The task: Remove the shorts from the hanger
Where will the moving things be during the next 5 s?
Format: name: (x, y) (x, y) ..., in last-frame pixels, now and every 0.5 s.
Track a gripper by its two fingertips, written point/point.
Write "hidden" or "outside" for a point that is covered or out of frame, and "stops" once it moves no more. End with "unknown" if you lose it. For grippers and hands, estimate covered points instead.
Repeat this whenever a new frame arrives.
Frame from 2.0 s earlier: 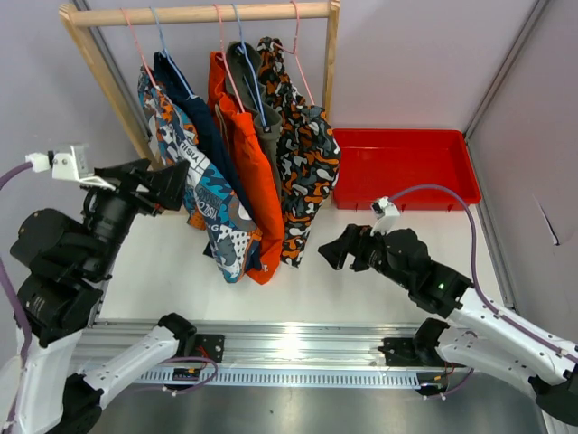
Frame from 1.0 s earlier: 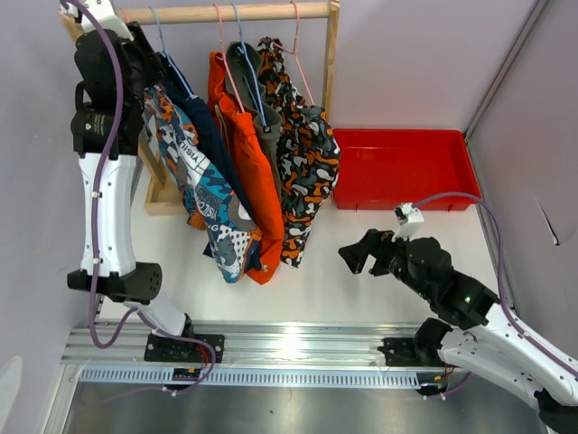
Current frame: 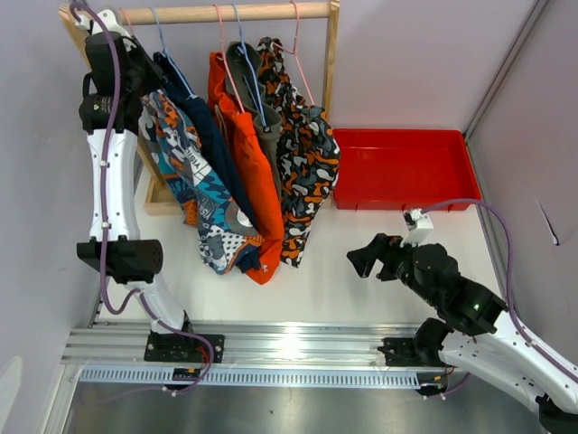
blue and orange patterned shorts: (196, 183) (191, 184) (167, 177) (175, 219) (175, 219) (175, 218) (178, 218) (192, 227) (212, 231) (220, 222) (269, 242)
navy shorts: (208, 163) (208, 166) (206, 172) (210, 175) (210, 175) (210, 175) (210, 174) (209, 170) (204, 163) (204, 159) (207, 163)
pink hanger: (151, 87) (148, 87) (117, 71) (149, 131) (144, 131) (144, 131) (144, 143) (152, 170) (167, 230) (178, 278) (160, 265)
robot's left gripper: (153, 72)/(158, 69) (149, 70)/(149, 70) (125, 64)/(125, 64) (155, 125)/(155, 125) (149, 127)/(149, 127) (150, 127)/(150, 127) (144, 128)/(144, 128) (162, 143)/(162, 143) (177, 198)/(177, 198) (193, 252)/(193, 252) (166, 243)/(166, 243)
robot's right gripper: (348, 253)/(374, 252) (345, 256)/(371, 255) (334, 249)/(359, 243) (244, 267)/(267, 244) (152, 269)/(181, 243) (162, 260)/(162, 260) (187, 334)/(187, 334) (193, 300)/(193, 300) (208, 192)/(208, 192) (231, 191)/(231, 191) (310, 206)/(310, 206)

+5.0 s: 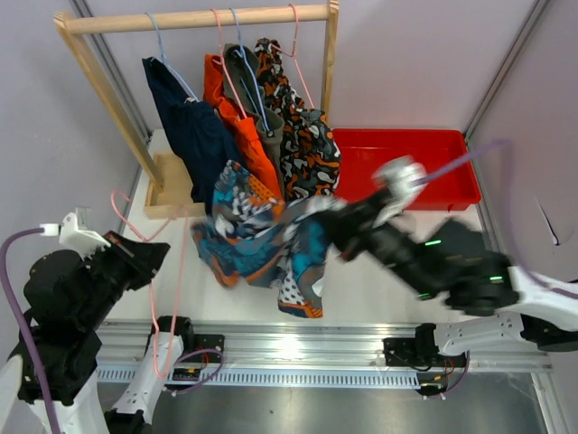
blue and orange patterned shorts: (262, 242) (481, 235) (368, 129) (421, 128) (416, 157) (409, 158) stops
navy shorts: (207, 163) (209, 173) stops
pink hanger: (161, 267) (146, 225) (152, 177) (151, 175) (140, 164) (123, 111) (136, 80) (147, 84) (155, 86) (152, 88) (150, 89)
robot's left gripper: (166, 243)/(166, 243) (147, 199)/(147, 199) (155, 152)/(155, 152) (155, 150)/(155, 150) (139, 141)/(139, 141) (127, 88)/(127, 88) (140, 51)/(140, 51) (147, 75)/(151, 73) (129, 85)/(149, 75) (155, 68)/(173, 62) (188, 81)/(196, 77)
robot's right gripper: (311, 206)/(311, 206) (488, 37)/(488, 37) outside (459, 5)/(459, 5) (392, 106)/(408, 110) (340, 170)/(361, 168) (323, 209)/(344, 201) (329, 212)/(350, 202) (334, 216)/(356, 205) (333, 221)/(355, 209) (338, 224)/(362, 213)

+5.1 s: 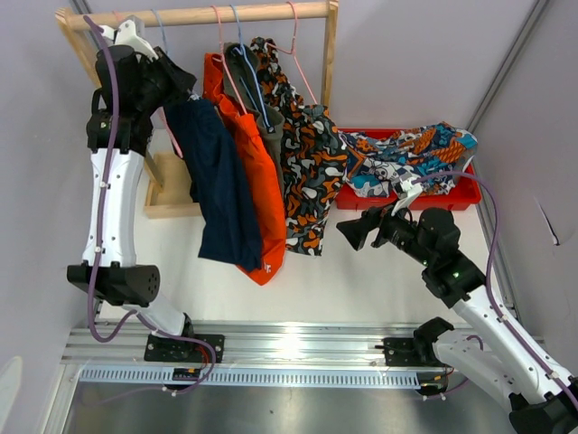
navy shorts: (213, 174) (205, 159) (198, 160) (197, 175) (193, 178) (199, 196) (210, 213) (228, 211) (279, 228) (434, 191) (402, 131)
light blue hanger: (174, 71) (178, 64) (173, 68) (171, 84) (163, 94) (166, 118) (173, 146) (167, 184) (155, 168) (168, 167) (170, 165)
robot's left gripper: (191, 80)/(194, 78) (193, 80)/(193, 80) (179, 88)/(179, 88) (184, 104)/(184, 104) (174, 111)/(174, 111) (173, 122)/(173, 122) (175, 124)/(175, 124) (167, 170)/(167, 170) (149, 149)/(149, 149) (163, 154)/(163, 154) (166, 153)/(166, 153)
robot's right gripper: (338, 224)/(362, 213) (333, 221)/(356, 208) (234, 225)/(259, 192) (173, 224)/(203, 194) (179, 215)/(179, 215) (194, 275)/(194, 275) (199, 263)/(199, 263) (214, 152)/(215, 152) (303, 185)/(303, 185) (429, 41)/(430, 41) (438, 48)/(438, 48)

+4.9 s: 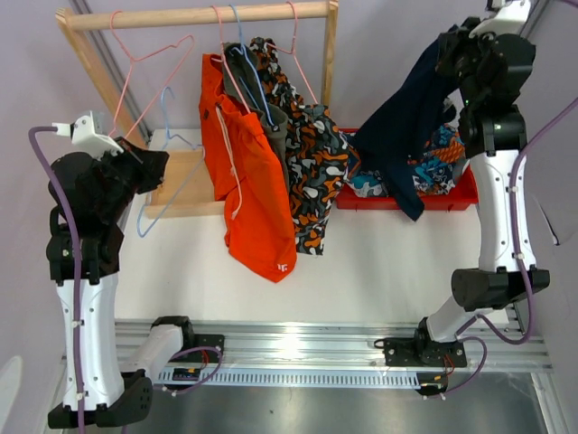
navy shorts: (405, 127) (381, 170) (378, 169) (378, 169) (380, 174) (383, 182) stops
orange shorts: (249, 177) (249, 177) (249, 177) (249, 177) (248, 175) (248, 175) (250, 175) (253, 175) (250, 176) (228, 181) (222, 181)
light blue hanger: (170, 167) (172, 145) (157, 90) (160, 77) (165, 78) (167, 79) (167, 80) hidden hidden (177, 85) (173, 83)
pink hanger: (228, 74) (228, 74) (228, 74) (228, 71) (229, 67) (229, 67) (232, 67) (239, 68) (237, 68) (216, 69) (220, 78)
robot's left gripper: (165, 153)/(165, 153) (169, 133)/(169, 133) (151, 79)/(151, 79) (152, 60)/(152, 60) (150, 96)/(168, 86) (192, 50)/(206, 45) (239, 76)/(251, 71) (247, 77)/(249, 76) (244, 78)/(246, 77) (217, 77)/(218, 77) (220, 85)/(220, 85)
robot's right gripper: (443, 37)/(443, 37) (378, 156)/(403, 165) (364, 183)/(390, 188) (361, 188)/(386, 192) (357, 197)/(383, 199) (358, 201)/(384, 203) (362, 204)/(389, 205) (366, 203)/(393, 205) (364, 205)/(390, 206) (287, 204)/(310, 182) (200, 220)/(226, 192)

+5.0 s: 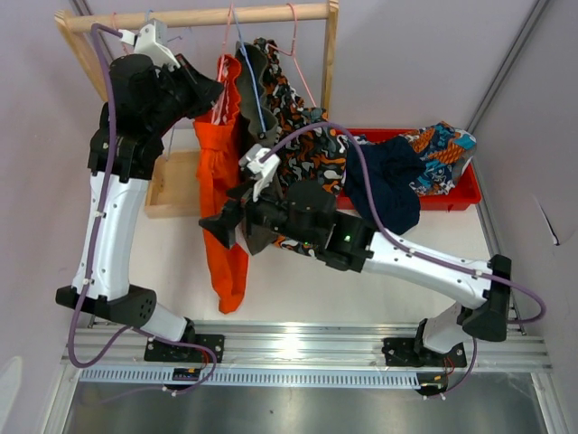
orange shorts: (222, 181) (217, 185) (210, 191) (227, 234) (234, 245) (237, 251) (235, 253) (235, 253) (235, 253) (244, 253) (271, 253)
pink hanger: (220, 78) (211, 89) (198, 106) (259, 229) (282, 268) (289, 283) (291, 288) (291, 288) (291, 288) (300, 272) (289, 246)
robot's left gripper: (220, 85)/(220, 85) (209, 84)/(209, 84) (200, 91)/(200, 91) (191, 86)/(191, 86) (193, 178)/(204, 177) (246, 228)/(258, 230) (270, 277)/(285, 282) (290, 286)/(306, 294) (298, 296)/(311, 302) (309, 294)/(309, 294) (297, 253)/(297, 253)
robot's right gripper: (200, 220)/(226, 192) (198, 203)/(200, 201) (198, 258)/(198, 258) (224, 297)/(224, 297) (238, 259)/(238, 259) (242, 368)/(242, 368) (237, 368)/(237, 368) (241, 365)/(241, 365) (244, 364)/(244, 364) (244, 363)/(244, 363) (255, 364)/(255, 364)

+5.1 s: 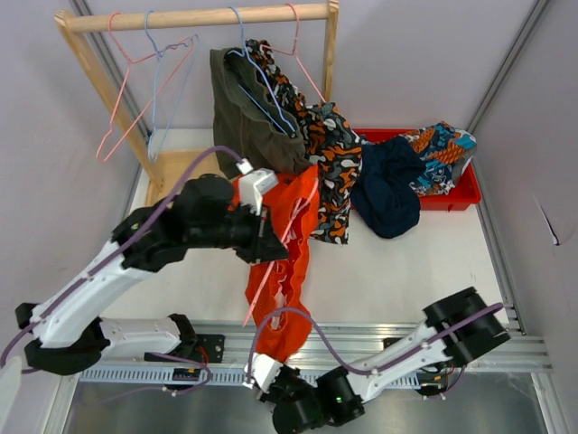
orange shorts: (279, 253) (276, 264) (294, 268) (320, 254) (364, 215) (435, 169) (417, 145) (403, 172) (401, 177) stops
light blue hanger: (170, 83) (170, 83) (170, 83) (170, 83) (170, 83) (170, 83) (170, 83) (185, 83) (221, 80) (213, 83) (211, 85)
pink hanger: (284, 240) (228, 282) (235, 291) (232, 275) (219, 268) (213, 220) (196, 136) (189, 87) (204, 74) (202, 80) (207, 89)
robot's left gripper: (287, 253)/(287, 253) (231, 293)/(231, 293) (242, 312)/(242, 312) (241, 273)/(241, 273) (227, 285)/(227, 285) (225, 243)/(225, 243) (214, 161)/(214, 161) (205, 99)/(205, 99) (218, 70)/(218, 70) (210, 82)/(210, 82) (173, 103)/(182, 82)
robot's right gripper: (259, 366)/(259, 366) (307, 267)/(307, 267) (286, 169)/(286, 169) (286, 221)/(286, 221) (407, 118)/(407, 118) outside (473, 15)/(473, 15) (391, 171)/(415, 182) (381, 167)/(406, 172) (376, 176)/(402, 181) (372, 183)/(397, 186)

